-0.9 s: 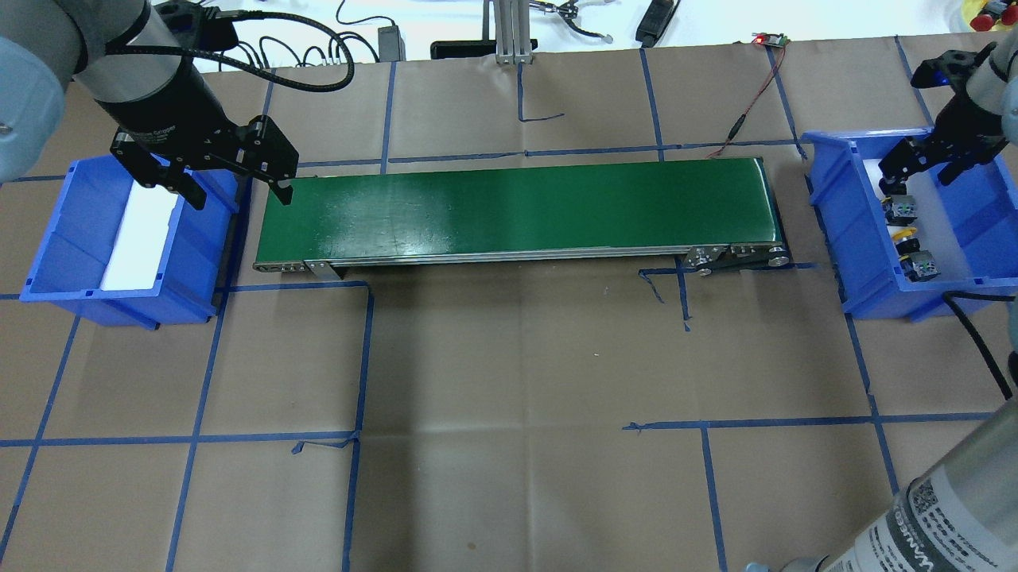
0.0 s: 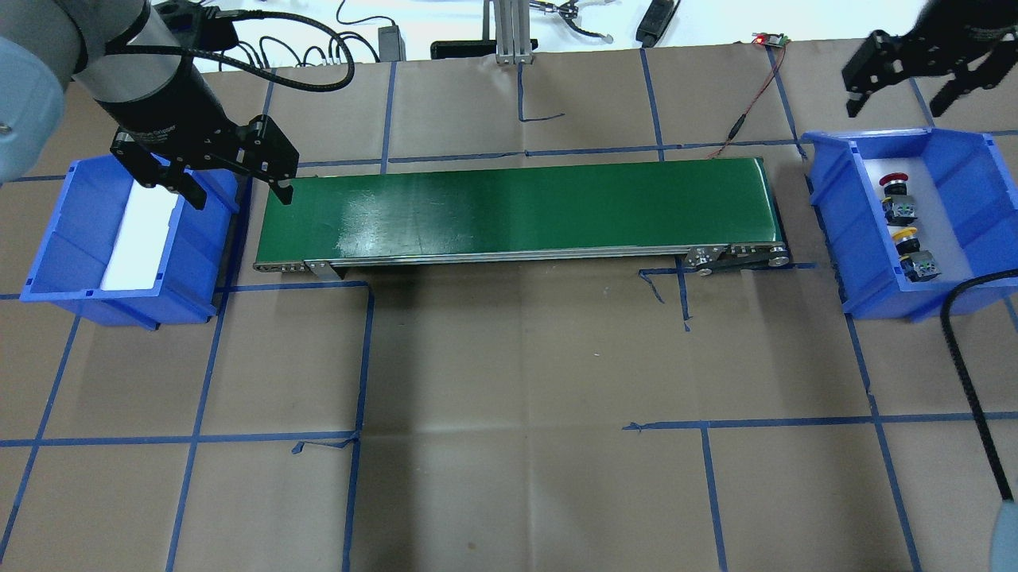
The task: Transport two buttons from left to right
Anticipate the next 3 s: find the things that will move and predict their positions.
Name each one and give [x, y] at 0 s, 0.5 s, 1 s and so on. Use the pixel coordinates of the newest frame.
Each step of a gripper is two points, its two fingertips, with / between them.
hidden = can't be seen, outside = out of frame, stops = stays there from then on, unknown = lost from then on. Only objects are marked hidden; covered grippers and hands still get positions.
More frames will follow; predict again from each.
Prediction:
robot's right gripper: [845, 110]/[923, 110] [669, 128]/[748, 122] [661, 132]/[744, 127] [662, 185]/[743, 180] stops

